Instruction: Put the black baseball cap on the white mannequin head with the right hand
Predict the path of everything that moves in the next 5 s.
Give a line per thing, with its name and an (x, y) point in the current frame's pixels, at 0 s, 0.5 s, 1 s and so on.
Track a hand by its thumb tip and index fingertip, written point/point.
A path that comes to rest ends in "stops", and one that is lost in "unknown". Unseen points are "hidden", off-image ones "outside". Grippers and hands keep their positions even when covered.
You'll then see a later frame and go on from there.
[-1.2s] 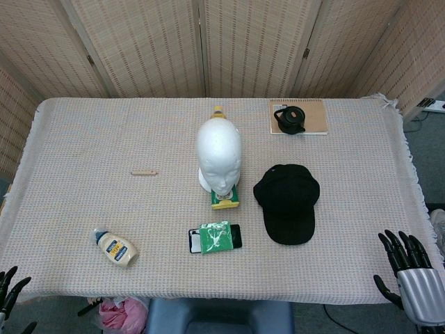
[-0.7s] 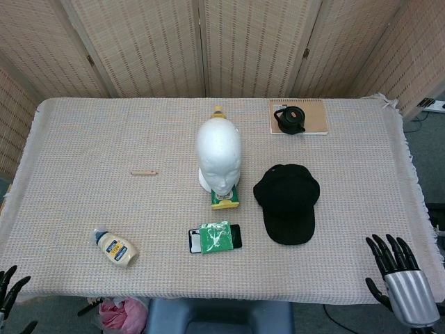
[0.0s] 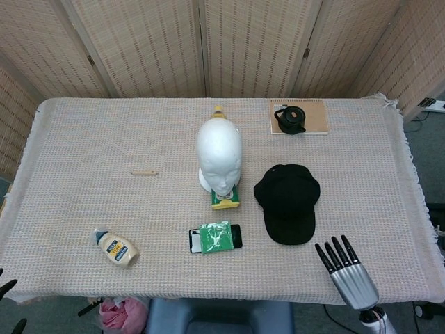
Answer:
black baseball cap: (287, 202) (287, 202) (287, 202) (287, 202) (286, 201) (286, 196) (293, 184) (305, 165) (286, 146) (252, 128) (223, 129)
left robot hand: (25, 319)/(16, 280) (22, 333)/(21, 302) (13, 333)/(14, 303) (4, 333)/(6, 303) outside outside outside outside outside outside outside
right robot hand: (333, 268)/(316, 244) (305, 250)/(290, 232) (294, 244)/(282, 230) (289, 236)/(280, 228) (289, 231)/(281, 226) (291, 224)/(284, 221) (307, 211)/(301, 208) (324, 197)/(320, 193) (306, 187)/(302, 182) (266, 173)/(261, 168) (229, 169)/(223, 166)

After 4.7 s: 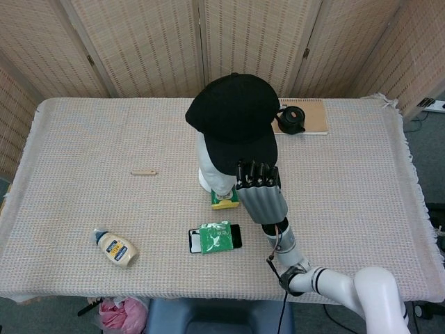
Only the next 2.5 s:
black baseball cap: (236, 121) (215, 134) (210, 150) (223, 146) (223, 158) (225, 161)
right robot hand: (246, 166)/(241, 161) (218, 170)/(212, 168) (216, 188)/(210, 186) (232, 182)/(226, 179) (234, 190)/(228, 186) (240, 195)/(230, 179)

